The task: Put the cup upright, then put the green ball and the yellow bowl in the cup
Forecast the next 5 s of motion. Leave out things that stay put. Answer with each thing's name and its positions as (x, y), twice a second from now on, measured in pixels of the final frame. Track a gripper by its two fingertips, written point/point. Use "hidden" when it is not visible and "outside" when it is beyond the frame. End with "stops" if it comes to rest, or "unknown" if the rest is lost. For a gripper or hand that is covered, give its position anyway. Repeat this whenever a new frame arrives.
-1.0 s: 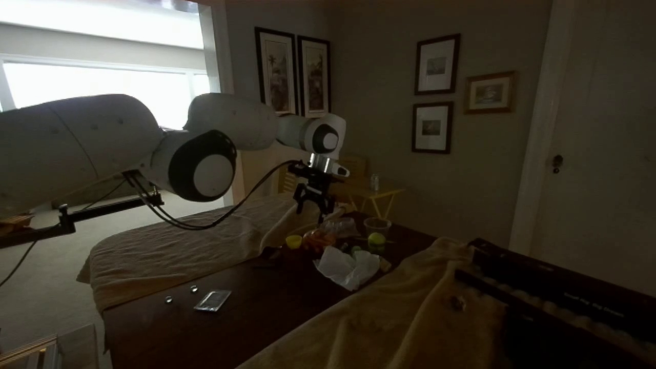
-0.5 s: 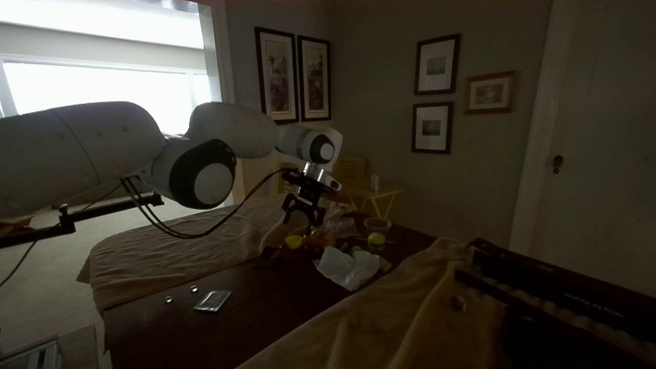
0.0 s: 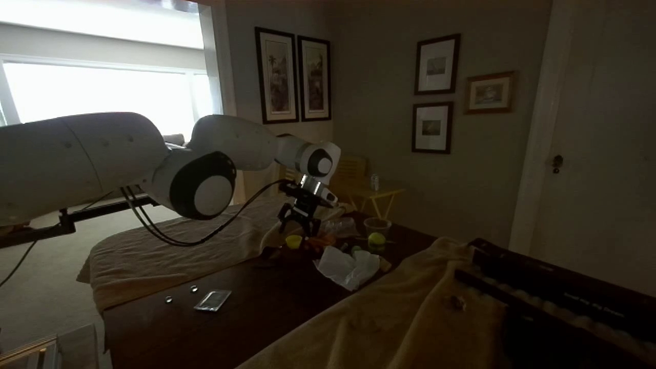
small yellow bowl: (293, 242) (293, 242) (293, 242) (293, 242) (294, 243) (293, 244) (304, 223) (339, 210) (370, 213) (379, 218) (377, 218)
gripper: (301, 246)/(282, 234) (306, 248)/(287, 237) (308, 246)/(290, 235) (307, 252)/(291, 242) (303, 254)/(296, 249) (300, 251)/(298, 250) (310, 232)/(308, 231) (345, 206)/(344, 206) (386, 219)/(385, 218) stops

